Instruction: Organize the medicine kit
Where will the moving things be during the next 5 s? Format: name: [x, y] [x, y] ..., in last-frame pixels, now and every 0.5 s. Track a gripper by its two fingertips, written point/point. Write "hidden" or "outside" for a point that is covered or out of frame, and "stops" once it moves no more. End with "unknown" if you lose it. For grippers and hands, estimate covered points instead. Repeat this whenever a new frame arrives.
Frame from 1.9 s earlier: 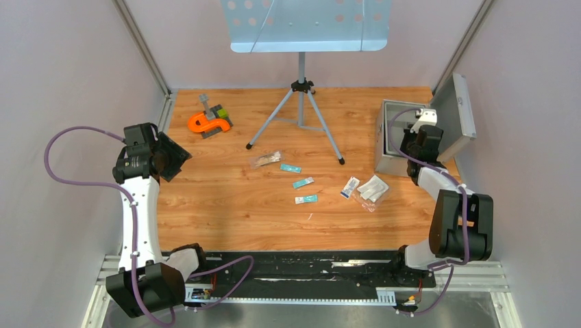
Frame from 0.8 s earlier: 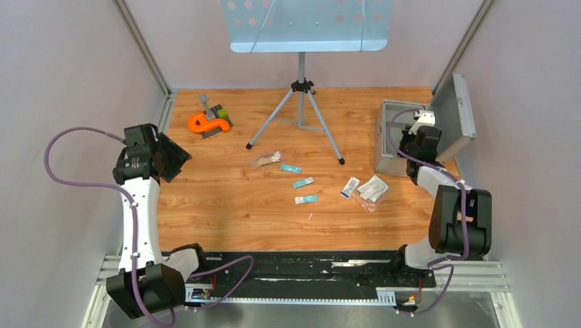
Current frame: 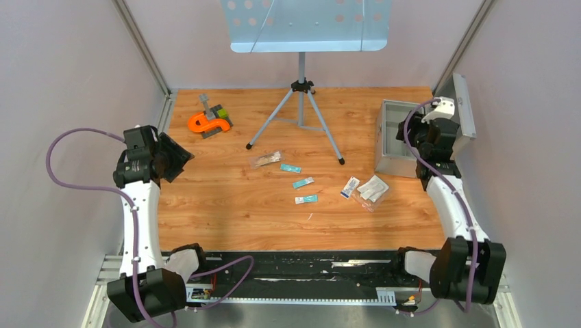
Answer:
white twin bandage packet: [369, 188] [369, 188] [369, 189] [369, 189] [369, 189] [369, 189] [364, 187] [360, 185] [356, 183] [349, 181] [340, 179]
blue and white sachet: [350, 188] [350, 188] [346, 188] [343, 188] [342, 188] [341, 188] [341, 188] [341, 188] [341, 188] [338, 188] [332, 187]
robot's left gripper: [182, 168]/[192, 155] [212, 165]/[225, 157] [219, 171]/[233, 164] stops
robot's right gripper: [399, 124]/[415, 127] [348, 175]/[363, 176] [346, 183]/[359, 188] [341, 182]/[354, 186] [338, 181]/[349, 184] [337, 183]/[347, 185] [357, 168]/[369, 172] [364, 189]/[375, 195] [359, 189]/[362, 190] [339, 181]/[344, 183] [371, 179]/[385, 188]

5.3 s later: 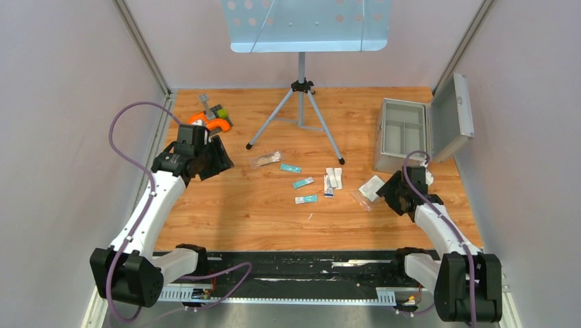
white gauze in clear bag: [370, 191] [366, 187] [362, 182] [362, 187] [362, 192] [363, 192] [364, 192] [364, 190] [368, 191] [392, 165] [412, 140]
robot's left gripper: [218, 171]/[233, 165] [222, 169]/[236, 163] [226, 169]/[239, 164] [278, 179]/[291, 180] [313, 184]/[325, 187] [343, 182]/[352, 184] [347, 189]/[355, 190] [348, 191]/[356, 192] [344, 191]/[353, 193] [335, 177]/[345, 180] [321, 176]/[332, 179]
robot's right gripper: [378, 192]/[389, 203] [373, 186]/[380, 195] [374, 186]/[374, 187] [372, 189]/[372, 189] [367, 194]/[372, 203] [367, 198]/[372, 208] [367, 192]/[370, 202] [365, 191]/[366, 196] [371, 192]/[371, 193] [397, 165]/[398, 166] [412, 140]/[413, 141]

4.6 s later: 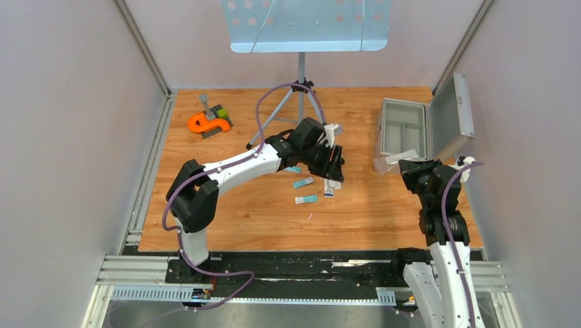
white gauze in clear bag: [396, 161] [414, 137] [407, 106] [410, 100] [410, 108] [411, 110] [410, 112] [407, 112] [405, 114] stops
robot's left gripper: [334, 178]/[343, 181] [321, 175]/[331, 179] [314, 177]/[325, 180] [308, 176]/[320, 179] [307, 174]/[318, 178] stops
robot's right gripper: [400, 161]/[401, 161] [414, 135]/[414, 136] [416, 100]/[417, 100] [419, 92]/[419, 93] [410, 95]/[411, 96] [409, 102]/[409, 103] [406, 104]/[406, 104] [409, 106]/[409, 109] [409, 95]/[411, 110] [394, 108]/[404, 121] [376, 134]/[387, 139]

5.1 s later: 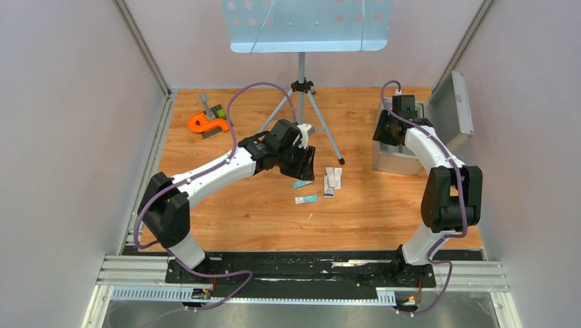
grey metal medicine box with lid: [421, 128] [421, 135] [422, 140] stops
grey divided tray: [402, 128] [402, 137] [402, 142] stops
white gauze in clear bag: [402, 115] [401, 123] [400, 128] stops
robot's left gripper: [302, 175]/[314, 178] [302, 176]/[314, 179] [303, 177]/[314, 180] [303, 176]/[314, 179] [301, 176]/[312, 179] [301, 175]/[313, 179] [301, 175]/[313, 179] [301, 175]/[313, 179] [301, 175]/[312, 179] [288, 178]/[300, 182] [273, 179]/[286, 181]
robot's right gripper: [374, 138]/[382, 141] [378, 149]/[380, 149] [376, 155]/[396, 160] [401, 123]/[402, 123] [397, 128]/[398, 129] [405, 120]/[406, 121] [399, 131]/[400, 131] [397, 130]/[398, 130] [399, 113]/[408, 118] [355, 150]/[368, 152] [329, 183]/[343, 184]

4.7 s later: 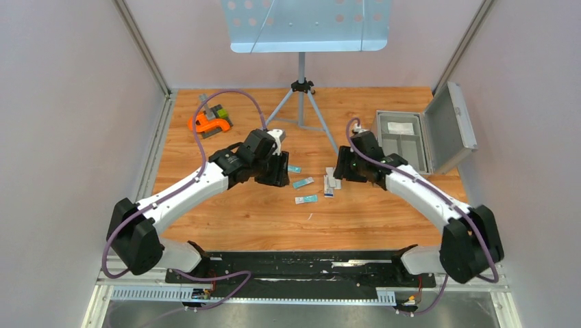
white twin bandage packet: [334, 178] [335, 178] [337, 178] [339, 178] [342, 178] [347, 169] [378, 140] [406, 115] [404, 112] [403, 109] [396, 110]
robot's right gripper: [335, 175]/[348, 176] [329, 180]/[341, 181] [336, 177]/[341, 178] [338, 175]/[348, 176] [342, 175]/[343, 175] [348, 163]/[349, 163] [401, 124]/[402, 124] [415, 111]/[415, 112] [411, 105]/[412, 106] [412, 101]/[412, 102] [402, 108]/[402, 109]

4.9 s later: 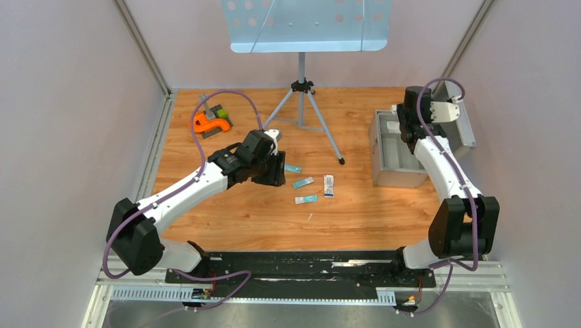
white twin bandage packet: [397, 110] [394, 116] [393, 120] stops
blue and white sachet: [329, 186] [329, 186] [329, 186] [329, 186] [329, 186] [329, 186] [329, 187] [336, 180] [369, 149] [396, 124] [395, 126]
robot's left gripper: [272, 179]/[285, 182] [271, 179]/[284, 182] [270, 180]/[283, 182] [270, 180]/[283, 182] [262, 176]/[275, 177] [255, 173]/[269, 174] stops
robot's right gripper: [406, 107]/[406, 108] [401, 115]/[401, 116] [403, 110]/[404, 123] [398, 105]/[401, 120] [343, 137]/[357, 144] [321, 183]/[336, 186] [326, 187]/[330, 187] [333, 181]/[335, 181] [372, 140]/[375, 141] [403, 117]/[405, 121] [406, 112]/[409, 124]

